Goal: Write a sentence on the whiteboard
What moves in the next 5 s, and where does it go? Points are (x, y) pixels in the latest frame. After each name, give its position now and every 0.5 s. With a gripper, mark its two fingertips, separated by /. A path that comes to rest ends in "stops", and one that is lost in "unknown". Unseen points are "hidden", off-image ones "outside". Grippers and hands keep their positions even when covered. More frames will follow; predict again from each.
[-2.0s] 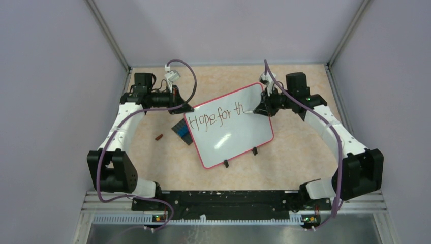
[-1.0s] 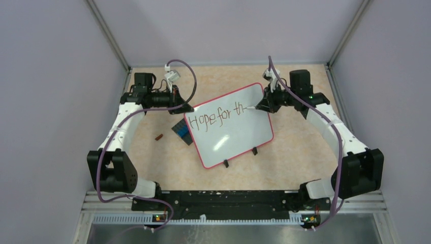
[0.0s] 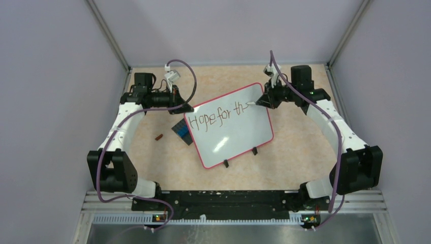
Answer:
white marker: (259, 103) (257, 106) (259, 109) (262, 109) (261, 109) (244, 134) (234, 141) (228, 141) (226, 140) (227, 141) (230, 148)
robot's right gripper: (256, 102)/(257, 101) (255, 105)/(255, 105) (256, 108)/(257, 107) (260, 108)/(260, 107) (258, 107)/(258, 107) (241, 134)/(241, 133) (232, 141)/(232, 140) (225, 140)/(225, 139) (224, 139)/(224, 137) (224, 140)/(224, 138) (227, 149)/(228, 147)

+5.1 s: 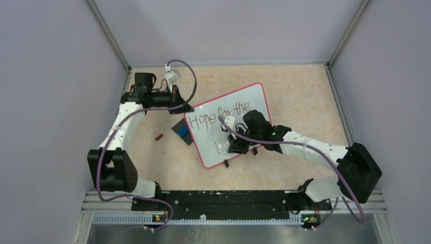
white marker: (231, 150) (230, 148) (230, 145) (233, 147) (231, 149) (234, 144) stops
robot's right gripper: (228, 150)/(228, 149) (227, 147)/(227, 146) (228, 143)/(228, 142) (230, 146)/(231, 145) (228, 150)/(228, 149) (232, 144)/(232, 143) (232, 144)/(232, 143) (235, 142)/(236, 141) stops

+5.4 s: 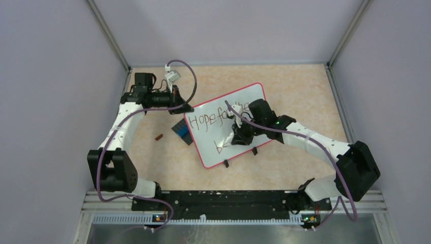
white marker: (234, 143) (237, 147) (240, 145) (242, 143) (243, 141) (243, 140) (242, 140) (239, 141) (240, 141) (242, 142) (244, 143)
robot's right gripper: (232, 142)/(232, 141) (234, 147)/(235, 146) (238, 144)/(238, 143) (240, 141)/(241, 141) (240, 140)/(241, 139) (241, 139)/(241, 138) (240, 139)/(240, 138) (237, 139)/(237, 138) (237, 140)/(238, 139) (240, 140)/(241, 139) (242, 143)/(242, 142)

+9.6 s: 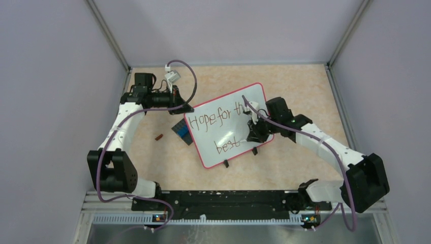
white marker: (250, 140) (251, 138) (252, 139) (251, 139) (249, 132) stops
robot's left gripper: (194, 110)/(194, 110) (194, 110)/(194, 110) (194, 110)/(194, 110) (192, 110)/(195, 113) (174, 91)/(183, 98) (150, 124)/(160, 129) (151, 135)/(157, 139) (154, 136)/(158, 139) (156, 137)/(159, 141) (157, 136)/(161, 141) (160, 137)/(162, 140)
robot's right gripper: (248, 138)/(248, 137) (250, 137)/(250, 136) (251, 138)/(251, 137) (249, 137)/(249, 136) (245, 132)/(245, 131) stops

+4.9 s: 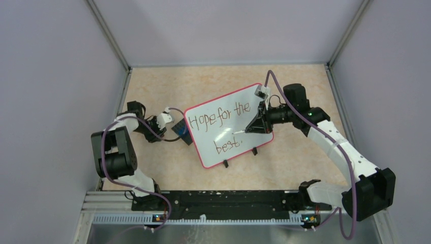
white marker: (248, 131) (248, 131) (253, 125) (261, 116) (258, 124) (255, 132) (254, 134) stops
red-brown marker cap: (159, 137) (160, 141) (149, 88) (213, 96) (222, 115) (229, 133) (231, 138) stops
robot's left gripper: (160, 136)/(162, 140) (160, 142)/(160, 142) (149, 90)/(149, 90) (212, 98)/(212, 98) (226, 136)/(226, 136) (229, 138)/(229, 138) stops
robot's right gripper: (246, 129)/(246, 129) (246, 129)/(246, 129) (250, 124)/(251, 123) (259, 115)/(259, 114) (257, 126)/(258, 126) (251, 134)/(252, 133) stops

